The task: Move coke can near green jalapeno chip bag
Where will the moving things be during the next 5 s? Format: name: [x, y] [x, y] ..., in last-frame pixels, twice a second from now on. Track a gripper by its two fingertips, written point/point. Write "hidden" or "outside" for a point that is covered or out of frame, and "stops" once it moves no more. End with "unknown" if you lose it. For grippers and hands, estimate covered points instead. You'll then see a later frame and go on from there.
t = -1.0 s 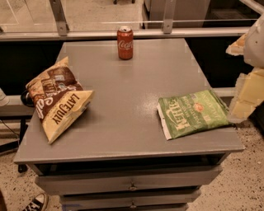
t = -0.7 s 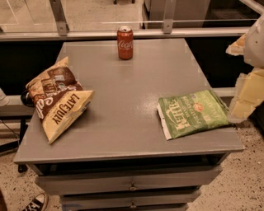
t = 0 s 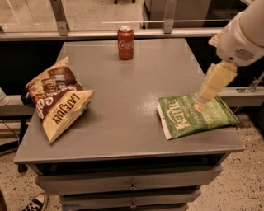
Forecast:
red coke can: [125, 43] [125, 43] [125, 43] [125, 43] [125, 43] [125, 43] [124, 43] [126, 40] [132, 37] [147, 42] [161, 49]
robot gripper with yellow fingers: [201, 100]/[210, 42] [178, 83]/[192, 37] [156, 67]/[175, 32] [142, 59]/[161, 30] [130, 55]/[148, 30] [120, 50]/[132, 34] [118, 44]/[121, 37] [120, 42]/[123, 34] [125, 39]/[128, 30] [142, 45]/[145, 34] [157, 53]/[160, 41]

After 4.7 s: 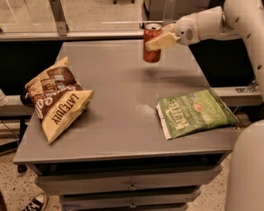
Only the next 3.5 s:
red coke can: [152, 43] [166, 52] [179, 61] [188, 70] [186, 75] stops
robot gripper with yellow fingers: [148, 47]/[150, 35] [162, 56]/[164, 44] [176, 66]/[178, 52] [186, 76]/[187, 61] [185, 81]/[186, 66] [184, 82]/[185, 67] [196, 87]/[189, 61] [208, 92]/[193, 56]

